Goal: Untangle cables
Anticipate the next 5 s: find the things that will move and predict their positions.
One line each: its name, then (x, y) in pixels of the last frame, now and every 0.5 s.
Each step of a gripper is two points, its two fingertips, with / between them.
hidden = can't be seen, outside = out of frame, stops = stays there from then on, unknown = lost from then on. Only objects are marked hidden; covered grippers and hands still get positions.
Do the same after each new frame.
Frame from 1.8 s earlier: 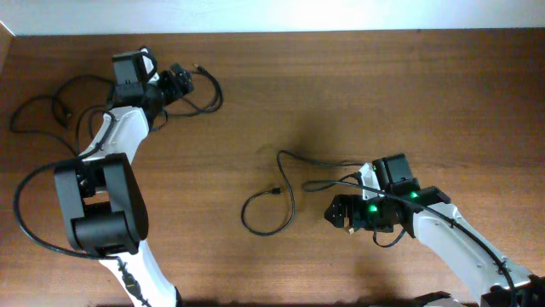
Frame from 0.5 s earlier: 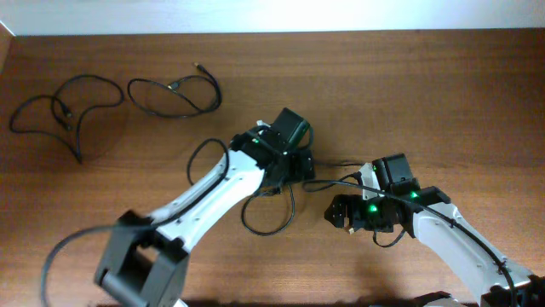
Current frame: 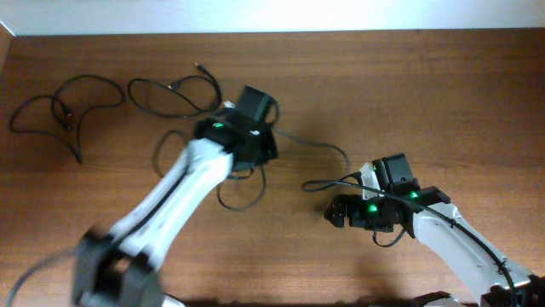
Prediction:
black cable with silver plugs: (269, 165) (136, 160) (158, 179) (160, 185) (162, 192) (163, 195) (163, 195) (161, 193) (153, 191) (150, 191) (155, 195)
robot's left gripper: (266, 157)/(266, 157) (114, 157)/(114, 157) (138, 160)/(138, 160) (121, 165)/(122, 164) (118, 186)/(152, 162) (124, 185)/(160, 157) (136, 208)/(159, 182) (141, 187)/(141, 187) (139, 208)/(148, 195) (123, 202)/(136, 187) (139, 215)/(153, 201)

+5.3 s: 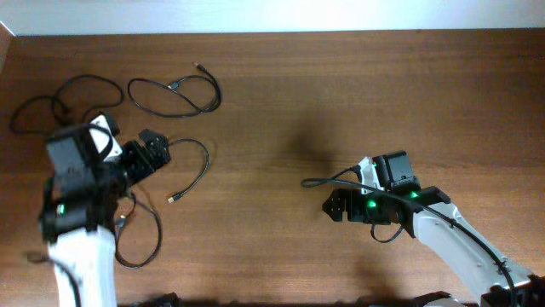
robot's left gripper: (131, 162)/(166, 140) (142, 215)/(183, 197) (174, 253)/(221, 263) (174, 275)/(220, 279) (167, 270)/(219, 288) (158, 249)/(214, 279) (165, 192)/(214, 210) (153, 185)/(200, 189) (152, 186)/(198, 188) stops

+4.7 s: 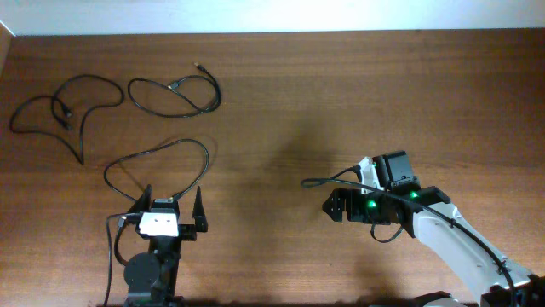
robot's right gripper: (325, 207)/(357, 210) (324, 207)/(357, 210) (324, 207)/(357, 210) (324, 207)/(357, 210) (324, 207)/(357, 210) (327, 205)/(360, 207) (351, 179)/(389, 176) (433, 186)/(480, 196) (456, 195)/(505, 209) (437, 170)/(480, 181) (416, 179)/(461, 188)

